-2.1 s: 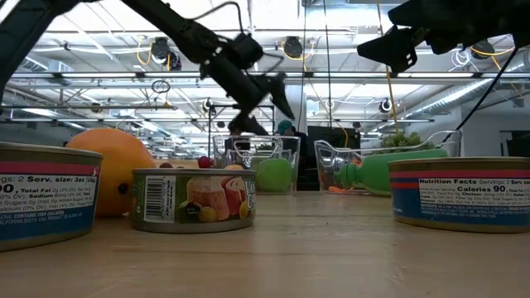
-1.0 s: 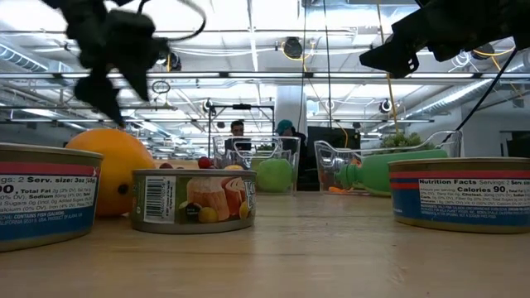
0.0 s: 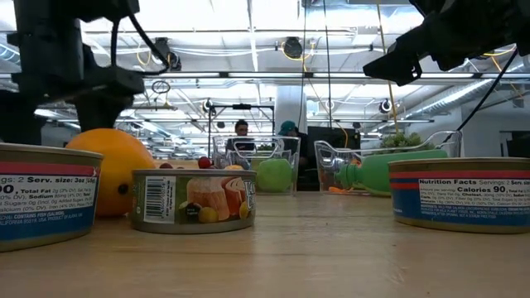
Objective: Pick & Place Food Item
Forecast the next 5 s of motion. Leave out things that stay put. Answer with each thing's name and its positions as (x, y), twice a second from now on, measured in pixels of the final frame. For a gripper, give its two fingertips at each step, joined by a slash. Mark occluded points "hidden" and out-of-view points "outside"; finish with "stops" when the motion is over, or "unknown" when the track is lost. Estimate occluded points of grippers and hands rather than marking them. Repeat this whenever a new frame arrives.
red bell pepper: hidden hidden (151, 174) (156, 175) (161, 177) (163, 177) (163, 177) (163, 177) hidden hidden hidden
bunch of red grapes: (193, 178) (204, 178) (210, 178) stops
robot's left gripper: (40, 176)/(101, 169) (102, 173)/(144, 171) (141, 169)/(181, 159) (164, 158)/(200, 146) (176, 160)/(202, 155) (196, 143)/(183, 160) (186, 165)/(163, 187) (181, 166)/(161, 184) (179, 170)/(167, 181) (177, 173)/(167, 183) (184, 175)/(180, 180)
robot's right gripper: (387, 58)/(361, 80) (386, 52)/(359, 75) (385, 51)/(359, 75) (386, 52)/(360, 76) (385, 52)/(359, 76) (382, 41)/(357, 67) stops

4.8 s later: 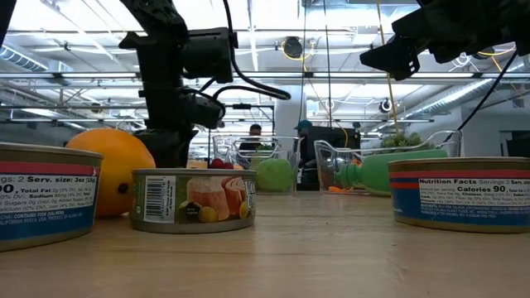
red bell pepper: hidden hidden hidden (171, 175) (219, 133) (266, 91) (305, 57) (304, 59) (304, 60) (308, 60) (298, 70)
robot's left gripper: (183, 175)/(178, 181) (173, 175)/(167, 181) (173, 177)/(168, 184) (175, 180)/(174, 181) (194, 152)/(194, 152) (299, 12)/(300, 10) (312, 8)/(312, 5) outside (309, 14)/(309, 11) (304, 19)/(310, 1) (276, 33)/(283, 12)
robot's right gripper: (383, 43)/(357, 69) (383, 43)/(357, 68) (383, 43)/(357, 69) (383, 43)/(357, 69) (382, 43)/(357, 68) (384, 47)/(357, 68) (349, 72)/(340, 73) (298, 66)/(301, 60) (296, 69)/(294, 60) (304, 60)/(295, 70) (291, 77)/(292, 88)

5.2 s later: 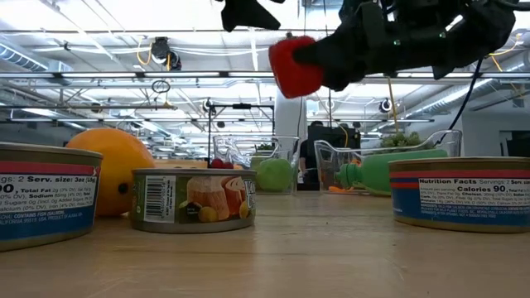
red bell pepper: (296, 66) (293, 71) (292, 77) (303, 128) (296, 171) (292, 177) (285, 172) (296, 123) (311, 69) (310, 61) (309, 53)
robot's left gripper: (280, 29)/(285, 4) (285, 50)/(290, 35) (287, 60)/(290, 53) (288, 46)/(288, 46) (278, 36)/(280, 33) (273, 51)/(281, 42) (273, 62)/(283, 50) (276, 60)/(284, 47) (279, 54)/(286, 39) (278, 58)/(286, 46) (286, 45)/(287, 43)
robot's right gripper: (290, 67)/(289, 80) (285, 76)/(284, 89) (286, 77)/(284, 90) (290, 70)/(288, 85) (307, 71)/(302, 88) (294, 147)/(288, 143) (290, 189)/(279, 180) (295, 125)/(290, 125) (308, 70)/(308, 74) (307, 50)/(306, 56) (306, 50)/(306, 55)

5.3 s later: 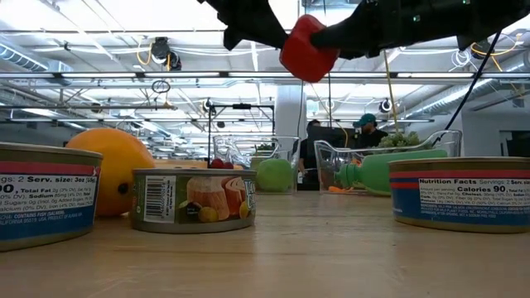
red bell pepper: (309, 49) (289, 69) (268, 89) (267, 125) (274, 162) (276, 169) stops
robot's left gripper: (287, 43)/(288, 42) (279, 43)/(280, 42) (253, 72)/(254, 71) (251, 121)/(252, 120) (262, 152)/(263, 151) (265, 154)/(273, 149) (258, 112)/(268, 101) (215, 126)/(219, 116) (238, 138)/(242, 131) (230, 184)/(233, 185) (231, 196)/(232, 199)
robot's right gripper: (306, 50)/(306, 56) (311, 63)/(314, 69) (314, 61)/(314, 68) (313, 62)/(314, 69) (313, 62)/(314, 69) (314, 62)/(314, 69) (315, 66)/(315, 72) (336, 75)/(329, 84) (343, 75)/(333, 86) stops

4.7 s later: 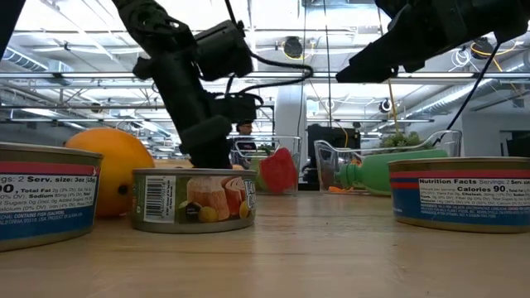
bunch of red grapes: (210, 178) (213, 176) (230, 121) (245, 74) (246, 107) (246, 139) (248, 160) (250, 176) stops
robot's left gripper: (228, 198)/(231, 201) (237, 194)/(237, 195) (259, 112)/(260, 112) (260, 64)/(261, 63) (261, 112)/(262, 111) (256, 124)/(258, 123) (245, 124)/(259, 122) (242, 82)/(256, 82) (204, 66)/(209, 46) (148, 109)/(152, 79) (114, 141)/(121, 115)
robot's right gripper: (343, 77)/(334, 88) (344, 78)/(334, 89) (342, 74)/(333, 86) (341, 70)/(331, 83) (341, 70)/(331, 83) (341, 70)/(332, 83) (341, 70)/(331, 83) (341, 71)/(332, 83) (341, 69)/(331, 82) (339, 65)/(330, 78) (337, 58)/(328, 72)

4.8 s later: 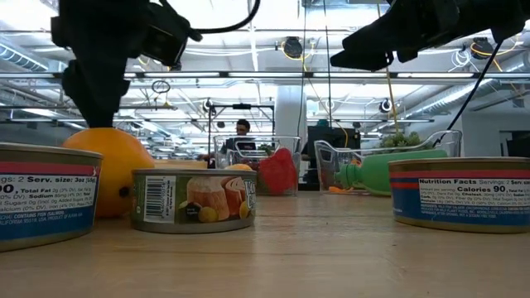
large orange: (106, 172) (106, 172) (115, 173) (124, 173) (133, 172) (139, 173) (138, 174) (166, 173) (169, 173) (149, 173) (133, 175)
robot's left gripper: (110, 141)/(117, 115) (117, 154)/(125, 135) (113, 169)/(111, 156) (100, 169)/(96, 163) (87, 155)/(89, 159) (120, 148)/(129, 157) (129, 151)/(148, 161) (157, 163)/(182, 166) (163, 176)/(189, 177) (144, 179)/(158, 181) (132, 181)/(147, 183)

